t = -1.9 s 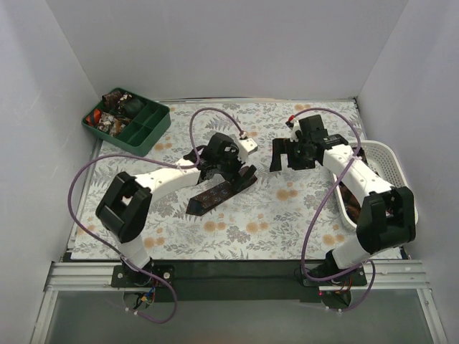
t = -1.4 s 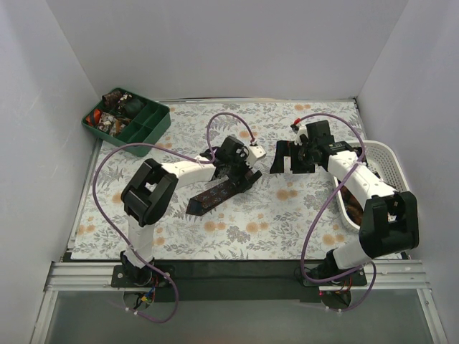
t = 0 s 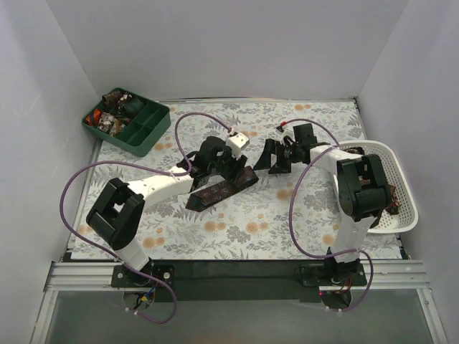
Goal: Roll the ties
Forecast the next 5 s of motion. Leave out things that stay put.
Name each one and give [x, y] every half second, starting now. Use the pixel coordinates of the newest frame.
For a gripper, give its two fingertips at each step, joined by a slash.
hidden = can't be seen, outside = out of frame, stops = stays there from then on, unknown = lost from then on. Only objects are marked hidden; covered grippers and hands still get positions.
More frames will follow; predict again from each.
dark brown patterned tie: [222, 191] [223, 190] [223, 190] [227, 188] [239, 181] [241, 181] [245, 185] [247, 188] [243, 188] stops
robot's left gripper: [236, 165]/[245, 172] [235, 176]/[242, 180] [236, 179]/[242, 183] [219, 180]/[231, 186] [211, 187]/[221, 191] [216, 191]/[221, 193] [216, 197]/[222, 198] [217, 203]/[225, 206] [203, 209]/[212, 210] [199, 210]/[209, 211] [202, 202]/[212, 204]
robot's right gripper: [254, 168]/[268, 172] [244, 173]/[254, 174] [245, 178]/[248, 179] [250, 175]/[252, 175] [262, 170]/[265, 169] [265, 169]/[268, 169] [265, 169]/[269, 168] [267, 170]/[270, 168] [256, 180]/[258, 177] [245, 191]/[253, 182] [233, 194]/[246, 181]

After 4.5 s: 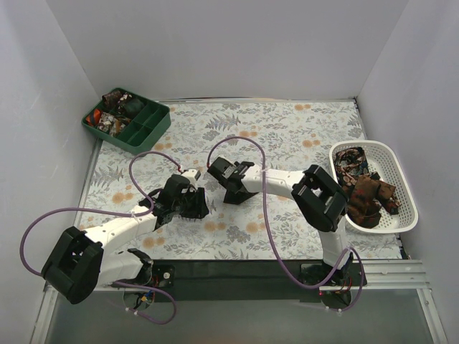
dark brown patterned tie: [243, 188] [243, 188] [243, 188] [243, 188] [245, 188] [248, 186] [255, 184] hidden hidden [248, 196] [248, 196]
robot's left gripper: [199, 210]/[209, 211] [203, 200]/[213, 202] [229, 175]/[239, 177] [238, 181]/[246, 182] [238, 187]/[245, 188] [232, 191]/[243, 194] [204, 204]/[218, 206] [190, 207]/[204, 208] [183, 208]/[203, 209] [183, 201]/[208, 204] [209, 182]/[231, 195]
robot's right gripper: [244, 192]/[252, 182] [232, 193]/[246, 179] [259, 166]/[277, 161] [253, 175]/[267, 174] [249, 180]/[258, 180] [252, 179]/[256, 178] [254, 179]/[259, 175] [242, 194]/[245, 188] [236, 206]/[244, 192] [230, 200]/[244, 180] [263, 172]/[288, 162]

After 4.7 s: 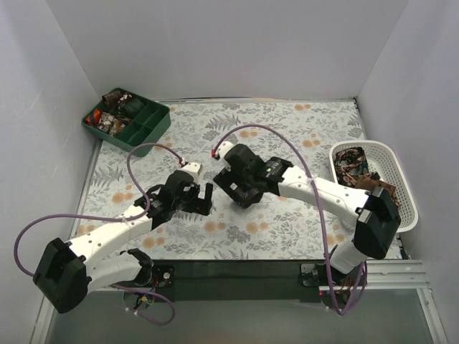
robot's left gripper: [187, 198]/[212, 204] [227, 178]/[247, 193] [240, 184]/[257, 201] [242, 187]/[257, 202] [247, 190]/[252, 197] [246, 182]/[256, 204] [225, 176]/[248, 186] [231, 179]/[248, 196] [240, 185]/[249, 207] [238, 189]/[247, 210] [242, 195]/[248, 206]
robot's right gripper: [233, 189]/[251, 169] [278, 173]/[304, 170] [285, 179]/[309, 178] [285, 184]/[309, 184] [285, 184]/[309, 184] [281, 187]/[304, 186] [273, 186]/[289, 186] [270, 203]/[276, 204] [263, 207]/[269, 207] [261, 204]/[265, 204] [255, 204]/[256, 204]

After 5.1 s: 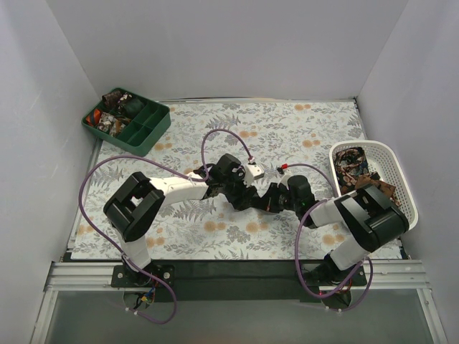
dark brown patterned tie: [247, 199] [246, 199] [245, 198] [244, 198] [244, 198] [244, 198] [240, 201] [232, 207] [227, 210] stops
robot's left gripper: [243, 196]/[249, 206] [239, 191]/[248, 205] [233, 175]/[252, 189] [217, 193]/[241, 191] [219, 193]/[243, 189] [233, 183]/[259, 183] [233, 191]/[256, 195] [224, 202]/[245, 205] [219, 205]/[238, 209] [220, 201]/[246, 206] [204, 218]/[224, 217]
robot's right gripper: [253, 204]/[254, 204] [253, 206]/[255, 206] [256, 207]/[270, 205] [258, 196]/[278, 192] [261, 198]/[281, 195] [274, 196]/[296, 195] [277, 203]/[300, 202] [276, 209]/[297, 207] [274, 208]/[295, 207] [272, 207]/[292, 205] [270, 212]/[282, 211]

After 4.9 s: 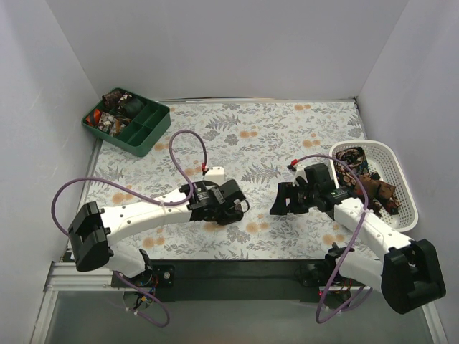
dark brown patterned tie: [229, 211] [230, 210] [231, 208] [231, 208] hidden hidden hidden [220, 201] [215, 196] hidden hidden
robot's left gripper: [207, 214]/[227, 213] [201, 226]/[220, 225] [200, 216]/[217, 214] [195, 206]/[220, 210] [228, 200]/[247, 222] [223, 198]/[236, 220] [220, 200]/[231, 219] [216, 204]/[224, 214] [209, 202]/[214, 207] [195, 170]/[202, 175] [145, 118]/[153, 121]
robot's right gripper: [271, 211]/[284, 210] [266, 212]/[276, 211] [266, 211]/[276, 210] [267, 210]/[277, 208] [269, 204]/[289, 201] [275, 203]/[297, 200] [278, 203]/[300, 201] [278, 203]/[300, 201] [278, 204]/[300, 202] [278, 203]/[300, 200] [276, 204]/[296, 201]

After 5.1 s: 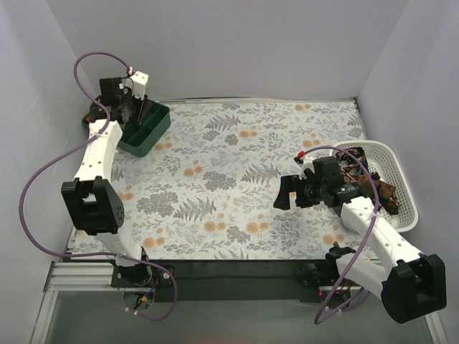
robot's left gripper: [135, 113]/[142, 116] [125, 124]/[132, 126] [125, 131]/[132, 133] [124, 132]/[131, 134] [125, 136]/[132, 138] [124, 135]/[133, 137] [123, 135]/[135, 138] [120, 132]/[135, 134] [127, 127]/[134, 129] [127, 129]/[133, 131] [120, 128]/[138, 131]
robot's right gripper: [275, 204]/[295, 201] [272, 204]/[291, 200] [271, 206]/[291, 203] [271, 205]/[290, 203] [271, 205]/[290, 203] [271, 205]/[290, 202] [272, 204]/[291, 201] [272, 204]/[291, 201] [272, 204]/[291, 201] [272, 205]/[291, 201] [275, 197]/[294, 192]

